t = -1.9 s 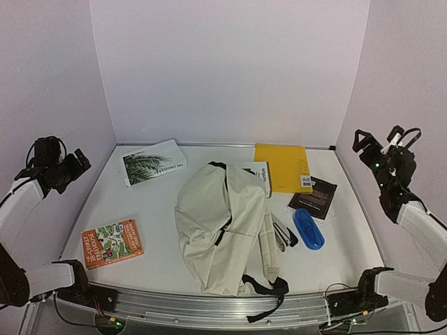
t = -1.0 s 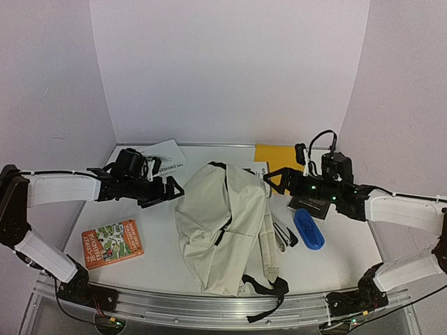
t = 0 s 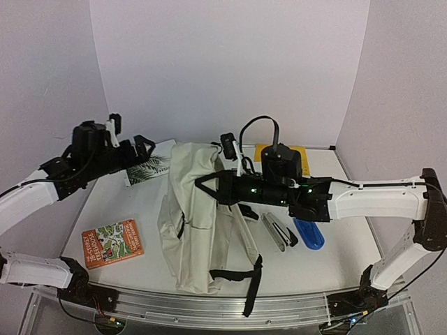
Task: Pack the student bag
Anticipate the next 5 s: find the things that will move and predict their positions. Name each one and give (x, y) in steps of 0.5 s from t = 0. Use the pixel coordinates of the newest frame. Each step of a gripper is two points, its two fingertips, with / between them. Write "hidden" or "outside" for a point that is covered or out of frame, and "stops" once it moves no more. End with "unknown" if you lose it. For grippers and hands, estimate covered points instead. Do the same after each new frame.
cream backpack: (198, 220) (196, 211) (200, 210) (208, 215) (209, 215) (210, 215) (201, 211) (189, 208) (187, 218) stops
orange Treehouse book: (112, 244) (112, 244) (112, 244) (112, 244) (112, 244) (112, 244) (111, 243) (108, 243) (102, 242) stops
left gripper: (155, 144)/(138, 135) (148, 146)/(133, 136) (150, 155)/(136, 143) (158, 174)/(146, 161) (158, 192)/(150, 184) (158, 211)/(154, 206) (153, 200)/(150, 197) (145, 173)/(140, 168) (141, 157)/(129, 145) (135, 184)/(121, 169) (135, 203)/(119, 187)
right gripper: (195, 182)/(199, 184) (220, 193)/(224, 203) (247, 197)/(251, 198) (264, 193)/(267, 175) (259, 193)/(261, 178) (255, 193)/(256, 182) (249, 204)/(249, 195) (241, 215)/(243, 210) (232, 206)/(238, 212) (192, 221)/(202, 226) (172, 243)/(183, 248)

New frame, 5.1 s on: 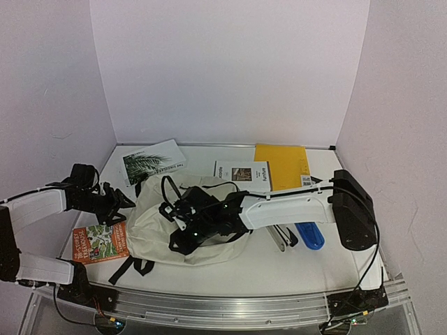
cream backpack: (187, 221) (187, 221) (187, 221) (187, 222) (187, 222) (187, 222) (184, 217) (179, 210) stops
white Decorate Furniture book: (242, 179) (242, 179) (242, 179) (242, 179) (242, 179) (242, 179) (240, 175) (238, 169) stops
left gripper: (135, 205)/(119, 189) (141, 204)/(124, 188) (142, 208)/(130, 197) (144, 212)/(137, 205) (144, 215)/(141, 212) (144, 217)/(140, 214) (141, 216)/(137, 213) (136, 214)/(133, 211) (160, 211)/(153, 204) (207, 208)/(195, 195) (219, 211)/(208, 199)
right gripper: (170, 246)/(182, 251) (171, 244)/(182, 249) (172, 244)/(183, 250) (174, 244)/(184, 252) (175, 245)/(185, 255) (175, 249)/(187, 262) (194, 236)/(202, 244) (222, 215)/(225, 213) (230, 206)/(231, 202) (226, 203)/(227, 199) (230, 201)/(231, 197)

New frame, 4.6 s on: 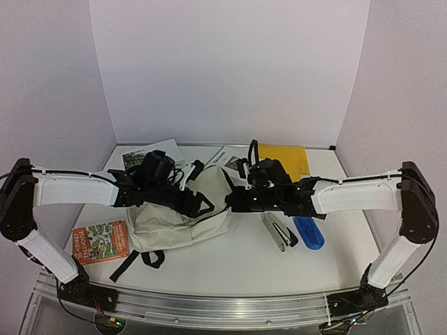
cream backpack: (178, 211) (181, 212) (184, 214) (187, 215) (185, 218) (182, 221) (180, 223) (180, 223) (182, 224) (189, 228) (187, 236)
left gripper: (214, 208)/(200, 193) (219, 211)/(209, 200) (225, 215)/(217, 206) (230, 218)/(225, 212) (229, 215)/(223, 207) (228, 210)/(219, 197) (228, 205)/(219, 191) (231, 202)/(226, 194) (234, 202)/(230, 197) (237, 209)/(234, 205) (232, 224)/(229, 220)
right gripper: (226, 202)/(226, 199) (231, 201)/(232, 197) (236, 199)/(237, 196) (241, 197)/(242, 192) (238, 191)/(240, 187) (234, 189)/(235, 185) (231, 187)/(232, 183) (232, 185)/(233, 182) (235, 183)/(236, 180) (243, 179)/(245, 175) (237, 189)/(238, 186)

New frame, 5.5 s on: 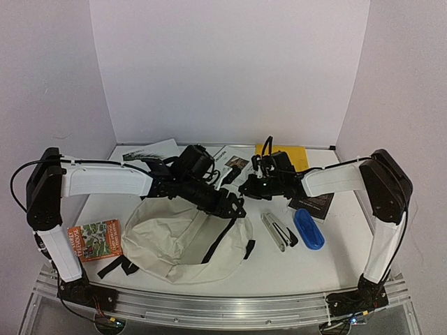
cream backpack: (188, 235) (188, 234) (188, 234) (193, 239) (195, 241) (197, 239) (198, 238) (198, 237) (199, 228) stops
left gripper: (246, 215)/(243, 200) (247, 204)/(242, 191) (241, 204)/(239, 200) (247, 207)/(245, 202) (251, 208)/(248, 204) (239, 196)/(236, 193) (212, 185)/(210, 182) (205, 185)/(203, 181) (175, 180)/(173, 176) (162, 184)/(159, 181) (167, 193)/(161, 186)
right gripper: (239, 191)/(240, 187) (239, 186)/(240, 183) (239, 186)/(240, 183) (232, 181)/(234, 177) (228, 181)/(230, 178) (228, 178)/(231, 174) (240, 179)/(250, 169) (232, 210)/(238, 200) (258, 205)/(260, 200) (261, 198)/(262, 193) (257, 192)/(261, 184)

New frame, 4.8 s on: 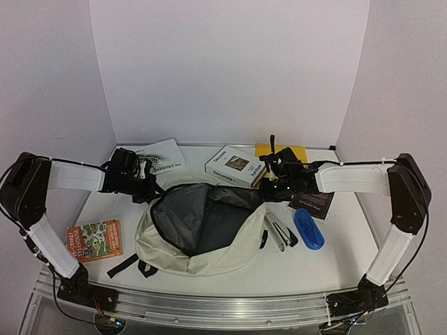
yellow folder: (282, 168) (282, 168) (282, 168) (282, 168) (282, 168) (281, 168) (282, 167) (283, 165) (265, 152) (245, 136) (226, 123)
left gripper: (166, 194)/(163, 191) (168, 190)/(158, 176) (167, 172)/(154, 158) (169, 174)/(154, 160) (175, 189)/(161, 174) (177, 199)/(170, 191) (177, 201)/(171, 194) (177, 202)/(173, 197) (177, 176)/(174, 172) (177, 146)/(174, 142) (177, 117)/(174, 113)
right gripper: (259, 195)/(261, 191) (256, 184)/(264, 170) (286, 170)/(296, 157) (307, 179)/(319, 168) (304, 180)/(318, 171) (302, 181)/(314, 174) (305, 180)/(313, 176) (308, 180)/(312, 178) (302, 164)/(306, 163) (296, 145)/(299, 146) (290, 128)/(292, 130)

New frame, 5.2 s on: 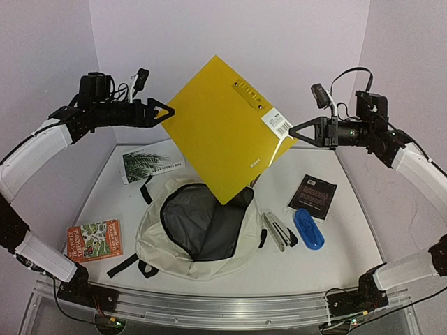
yellow folder: (224, 128) (219, 137) (209, 147) (195, 148) (201, 118) (205, 113) (208, 116) (218, 130) (239, 150) (254, 160) (264, 160)
left gripper: (175, 113)/(172, 109) (170, 110)/(166, 106) (170, 122)/(167, 119) (166, 133)/(163, 130) (161, 111)/(158, 108) (161, 106)/(158, 104) (163, 108)/(160, 106) (168, 141)/(159, 135) (173, 182)/(163, 167) (177, 202)/(168, 187) (177, 198)/(173, 193)
right gripper: (288, 131)/(291, 133) (289, 137)/(292, 139) (280, 143)/(284, 145) (275, 135)/(279, 137) (265, 132)/(273, 139) (259, 128)/(265, 134) (253, 122)/(258, 126) (256, 130)/(259, 133) (267, 145)/(270, 147) (276, 153)/(280, 155) (286, 151)/(290, 154)

